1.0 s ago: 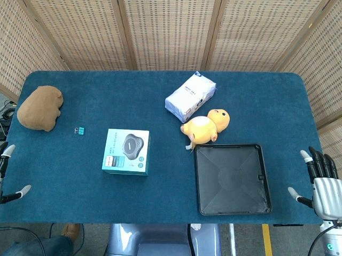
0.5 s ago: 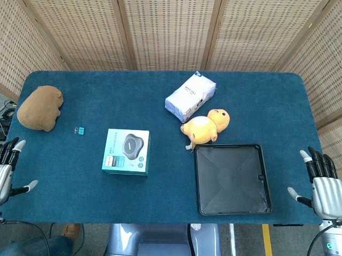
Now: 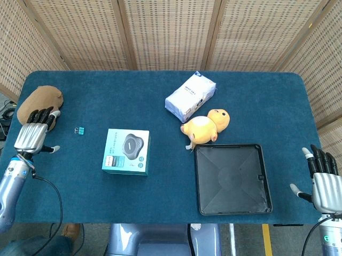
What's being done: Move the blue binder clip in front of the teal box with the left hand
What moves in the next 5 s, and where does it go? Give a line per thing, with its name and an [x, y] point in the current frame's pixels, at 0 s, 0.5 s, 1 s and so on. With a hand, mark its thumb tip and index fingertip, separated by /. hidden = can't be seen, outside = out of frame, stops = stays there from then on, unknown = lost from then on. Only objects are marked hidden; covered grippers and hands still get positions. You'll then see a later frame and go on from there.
blue binder clip: [80, 131] [80, 131] [80, 131] [80, 131] [80, 131] [81, 127] [102, 131] [117, 173] hidden hidden hidden
left hand: [59, 147]/[59, 113] [72, 138]/[74, 117] [76, 137]/[78, 122] [79, 136]/[80, 125] [79, 134]/[80, 127] [81, 131]/[82, 123] [101, 135]/[104, 125] [115, 176]/[122, 168] [119, 190]/[128, 185] [121, 191]/[128, 187] [122, 193]/[130, 189]

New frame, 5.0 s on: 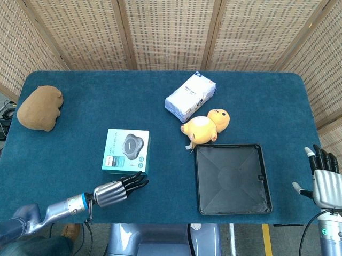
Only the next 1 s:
left hand: [122, 193]/[130, 189] [122, 195]/[134, 190] [121, 196]/[142, 185]

